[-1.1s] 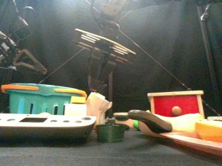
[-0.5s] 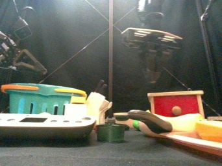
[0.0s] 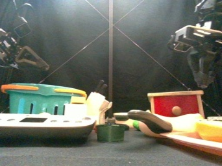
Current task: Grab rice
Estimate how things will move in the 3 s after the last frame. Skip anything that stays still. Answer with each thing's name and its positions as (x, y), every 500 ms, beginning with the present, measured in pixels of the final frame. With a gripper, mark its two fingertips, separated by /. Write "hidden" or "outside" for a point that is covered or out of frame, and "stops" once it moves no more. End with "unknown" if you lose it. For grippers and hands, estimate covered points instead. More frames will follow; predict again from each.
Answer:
robot's right gripper: (197, 80)/(207, 83) outside outside outside outside outside outside

